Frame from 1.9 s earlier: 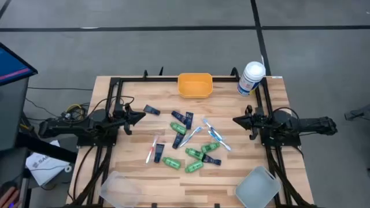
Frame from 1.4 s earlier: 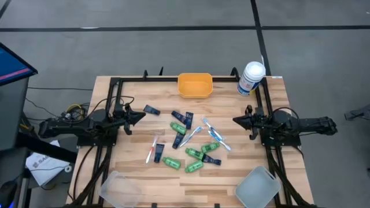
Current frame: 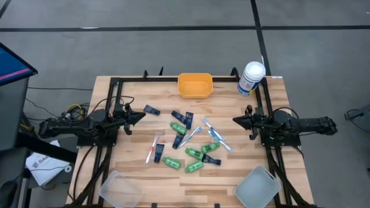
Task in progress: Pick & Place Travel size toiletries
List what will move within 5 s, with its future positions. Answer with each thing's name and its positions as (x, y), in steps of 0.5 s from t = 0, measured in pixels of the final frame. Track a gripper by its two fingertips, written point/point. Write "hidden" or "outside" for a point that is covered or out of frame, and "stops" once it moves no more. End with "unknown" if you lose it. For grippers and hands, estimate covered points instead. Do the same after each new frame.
robot's left gripper: (146, 114)/(146, 114) (146, 114)/(146, 114) (146, 114)/(146, 114) (146, 114)/(146, 114) (145, 112)/(145, 112) (137, 102)/(136, 102) (149, 111)/(149, 111) (163, 131)/(163, 131) (156, 135)/(156, 135) (152, 132)/(158, 134) (151, 133)/(157, 134)
robot's right gripper: (232, 119)/(232, 119) (232, 119)/(232, 119) (233, 118)/(233, 118) (239, 112)/(239, 112) (231, 113)/(232, 106) (229, 111)/(230, 104) stops

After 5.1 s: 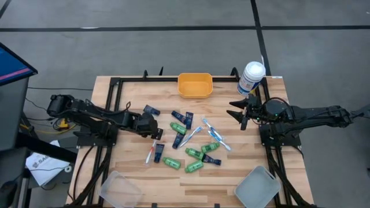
red and white wrapped toothbrush: (151, 150) (152, 149) (152, 149) (150, 152) (138, 165) (126, 178) (121, 186) (119, 189) (118, 191) stops
robot's left gripper: (152, 133)/(158, 135) (154, 138)/(161, 140) (154, 138)/(158, 140) (157, 138)/(159, 138) (145, 161)/(145, 163) (141, 183)/(140, 185) (132, 191)/(131, 193) (132, 190)/(131, 193) (129, 193)/(128, 195) stops

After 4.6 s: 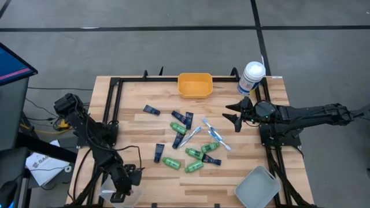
blue and white wrapped toothbrush: (213, 129) (213, 129) (213, 129) (213, 129) (213, 129) (213, 129) (213, 129) (214, 129) (208, 117) (201, 111) (198, 110)
robot's left gripper: (130, 193)/(128, 196) (128, 194)/(127, 197) (128, 193)/(126, 200) (133, 189)/(131, 197) (153, 165)/(151, 171) (161, 135)/(161, 142) (163, 135)/(163, 142) (163, 135)/(163, 142) (162, 124)/(164, 130) (181, 109)/(183, 116) (189, 106)/(191, 112)
robot's right gripper: (222, 114)/(225, 107) (222, 114)/(225, 107) (222, 114)/(225, 107) (222, 114)/(225, 107) (214, 118)/(218, 110) (211, 128)/(215, 121) (212, 131)/(215, 124) (213, 131)/(215, 127) (208, 118)/(209, 117) (201, 112)/(201, 111) (200, 114)/(200, 114)

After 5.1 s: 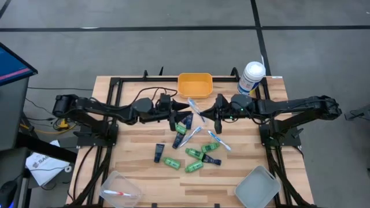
blue and white wrapped toothbrush: (197, 110) (197, 110) (197, 111) (193, 119) (186, 132) (159, 153) (132, 175) (118, 184) (117, 188) (118, 189) (122, 192)
robot's left gripper: (190, 106)/(192, 112) (193, 101)/(194, 107) (194, 104)/(194, 106) (194, 104)/(194, 106) (185, 128)/(184, 130) (151, 175)/(150, 176) (135, 181)/(134, 183) (127, 184)/(125, 186) (124, 189)/(123, 191) (126, 191)/(125, 193) (126, 189)/(124, 194)
robot's right gripper: (200, 114)/(200, 114) (199, 114)/(199, 114) (199, 115)/(199, 115) (200, 115)/(200, 114) (216, 113)/(215, 105) (219, 109)/(219, 102) (219, 104)/(219, 98) (219, 105)/(220, 99) (219, 105)/(219, 99) (219, 101)/(220, 96) (219, 100)/(220, 95)

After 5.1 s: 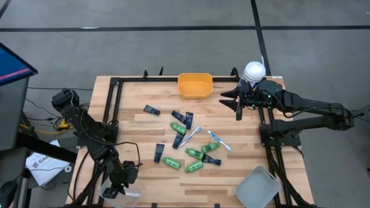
robot's left gripper: (126, 189)/(123, 195) (129, 188)/(126, 195) (132, 199)/(132, 199) (133, 198)/(133, 198) (134, 195)/(134, 195) (136, 193)/(136, 193) (135, 193)/(135, 193) (148, 171)/(148, 171) (156, 132)/(157, 138) (159, 122)/(162, 130) (159, 122)/(162, 130)
robot's right gripper: (219, 100)/(220, 95) (219, 102)/(221, 96) (219, 102)/(221, 96) (219, 102)/(221, 96) (219, 102)/(221, 96) (219, 102)/(221, 97) (219, 102)/(221, 97) (221, 113)/(224, 106) (226, 137)/(228, 128) (224, 146)/(226, 137) (224, 147)/(226, 140)

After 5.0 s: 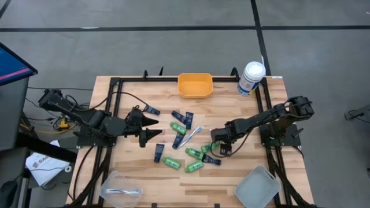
blue and white wrapped toothbrush: (219, 140) (221, 139) (213, 120) (212, 107) (210, 108) (208, 110) (205, 112) (180, 133) (135, 173) (120, 190) (119, 192)
robot's left gripper: (159, 122)/(162, 130) (159, 121)/(162, 129) (167, 109)/(171, 116) (195, 98)/(195, 105) (212, 100)/(211, 109) (212, 104)/(212, 108) (212, 107)/(212, 107) (187, 125)/(187, 125) (136, 179)/(136, 180) (125, 195)/(125, 196) (125, 196)/(125, 197)
robot's right gripper: (224, 147)/(226, 140) (224, 141)/(224, 141) (213, 123)/(213, 122) (212, 113)/(212, 113) (210, 115)/(210, 114) (210, 115)/(210, 114) (210, 120)/(210, 118) (218, 121)/(217, 112) stops

